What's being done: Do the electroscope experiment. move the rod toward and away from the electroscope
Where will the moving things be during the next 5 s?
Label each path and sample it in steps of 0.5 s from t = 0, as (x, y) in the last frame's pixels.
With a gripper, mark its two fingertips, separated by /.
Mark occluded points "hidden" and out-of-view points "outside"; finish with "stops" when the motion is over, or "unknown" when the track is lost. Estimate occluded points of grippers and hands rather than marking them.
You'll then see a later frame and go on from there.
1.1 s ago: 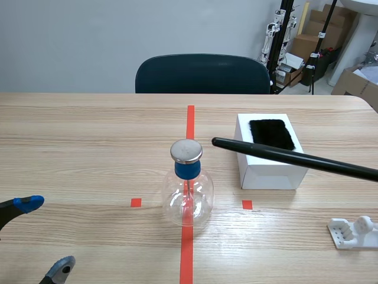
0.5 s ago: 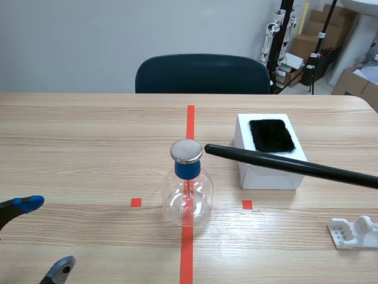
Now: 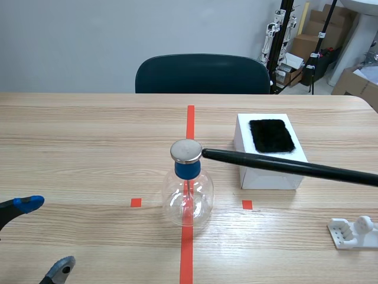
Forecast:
black rod with red band: (294, 167) (315, 63) (304, 43) (292, 69) (291, 85) (291, 102) (294, 96) (298, 91) (297, 111) (290, 154) (283, 173)
robot's right gripper: outside outside outside (345, 80)/(348, 73) (322, 94)/(324, 88) (315, 99)/(316, 94) (315, 97)/(317, 91) outside outside outside outside

